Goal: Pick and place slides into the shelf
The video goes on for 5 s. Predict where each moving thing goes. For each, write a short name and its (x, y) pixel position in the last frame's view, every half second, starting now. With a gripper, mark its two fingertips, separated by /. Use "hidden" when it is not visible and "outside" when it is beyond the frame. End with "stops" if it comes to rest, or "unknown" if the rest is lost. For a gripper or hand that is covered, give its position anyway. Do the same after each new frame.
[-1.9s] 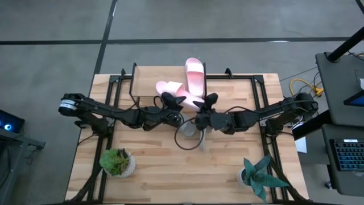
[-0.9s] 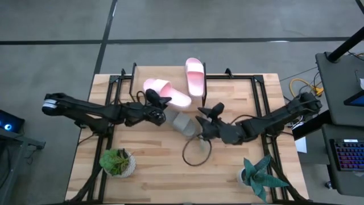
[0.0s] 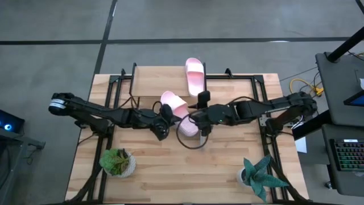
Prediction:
pink slide sandal: (179, 113) (181, 117) (182, 118) (182, 115) (181, 101) (176, 86) (174, 79) (176, 76) stops
robot's left gripper: (181, 119)/(180, 120) (182, 123)/(181, 124) (183, 124)/(182, 125) (183, 120)/(182, 125) (162, 107)/(163, 119) (141, 95)/(143, 106) (139, 96)/(142, 107) (133, 94)/(136, 105) stops
robot's right gripper: (189, 115)/(189, 107) (184, 111)/(183, 104) (183, 111)/(182, 105) (183, 104)/(183, 104) (183, 91)/(183, 91) (182, 75)/(182, 75) (174, 68)/(174, 68) (177, 65)/(177, 65) (180, 66)/(180, 66) (179, 68)/(180, 67) (180, 71)/(181, 66)

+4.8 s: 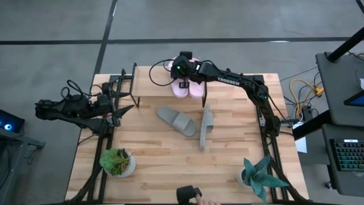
robot's left gripper: (132, 94)/(135, 105) (132, 94)/(135, 105) (132, 95)/(135, 105) (133, 95)/(136, 106) (134, 96)/(138, 107) (137, 98)/(140, 108) stops
robot's right gripper: (179, 69)/(180, 66) (180, 73)/(181, 67) (182, 71)/(183, 64) (190, 83)/(193, 75) (204, 100)/(206, 92) (215, 117)/(217, 110) (212, 129)/(213, 122) (212, 127)/(214, 120) (211, 124)/(213, 117) (210, 123)/(213, 117) (211, 121)/(213, 116)

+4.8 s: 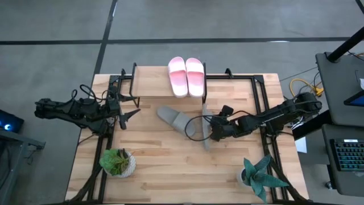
gray slide sandal: (207, 126) (208, 125) (208, 124) (197, 126) (196, 127) (196, 127) (195, 127) (193, 125) (187, 117) (175, 96) (158, 81)
robot's left gripper: (138, 99)/(141, 109) (139, 99)/(142, 109) (142, 104)/(144, 115) (157, 113)/(157, 124) (166, 118)/(165, 129) (173, 122)/(172, 134) (178, 120)/(178, 131) (180, 125)/(180, 126) (174, 118)/(174, 119) (159, 101)/(159, 102) (149, 88)/(149, 88)
robot's right gripper: (210, 122)/(213, 116) (212, 119)/(212, 119) (207, 118)/(208, 118) (199, 119)/(199, 119) (197, 120)/(197, 120) (197, 120)/(197, 120) (196, 120)/(196, 120) (196, 120)/(196, 120) (197, 114)/(197, 113) (204, 100)/(205, 97) (204, 99)/(206, 97)

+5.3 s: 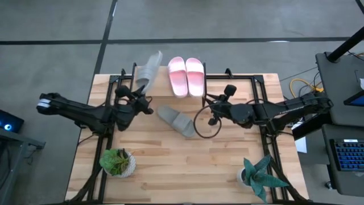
gray slide sandal: (148, 74) (147, 75) (146, 77) (147, 79) (148, 81) stops
robot's left gripper: (143, 85)/(143, 85) (145, 88)/(146, 88) (145, 90)/(145, 90) (145, 92)/(145, 92) (148, 94)/(149, 96) (148, 93)/(152, 100) (146, 95)/(151, 104) (149, 99)/(152, 110) (148, 97)/(153, 108) (146, 88)/(152, 98) (147, 83)/(151, 93)

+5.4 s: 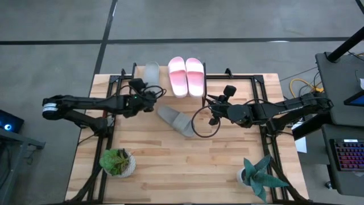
gray slide sandal: (150, 82) (150, 81) (147, 81) (144, 80) stops
robot's left gripper: (147, 82)/(151, 90) (148, 84)/(148, 85) (144, 81)/(144, 81) (140, 78)/(140, 78) (142, 80)/(142, 80) (141, 80)/(141, 80) (140, 79)/(140, 79) (142, 80)/(143, 84) (141, 80)/(144, 87) (139, 79)/(142, 86) (144, 86)/(147, 95)
robot's right gripper: (206, 98)/(207, 95) (206, 98)/(207, 96) (206, 98)/(207, 96) (206, 98)/(207, 96) (206, 98)/(207, 96) (206, 98)/(207, 96) (207, 98)/(208, 96) (207, 98)/(208, 96) (207, 99)/(208, 97) (207, 99)/(208, 97) (204, 106)/(204, 104)

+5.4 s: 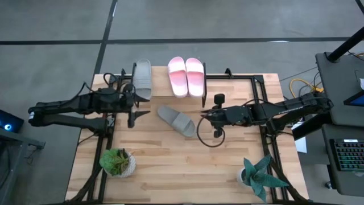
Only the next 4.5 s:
gray slide sandal: (176, 121) (176, 121) (176, 121) (176, 121) (176, 120) (175, 119) (172, 123) (169, 116) (165, 102) (160, 87)
robot's left gripper: (147, 99)/(148, 109) (143, 96)/(145, 106) (141, 96)/(142, 105) (141, 96)/(142, 106) (141, 97)/(142, 106) (141, 98)/(143, 107) (136, 92)/(139, 101) (125, 84)/(129, 92) (122, 84)/(126, 91) (116, 82)/(120, 89)
robot's right gripper: (201, 114)/(201, 112) (196, 122)/(196, 121) (191, 130)/(189, 124) (188, 128)/(185, 123) (185, 123)/(182, 118) (183, 119)/(181, 116) (182, 120)/(181, 120) (175, 116)/(175, 116) (173, 91)/(173, 91) (169, 88)/(169, 88)

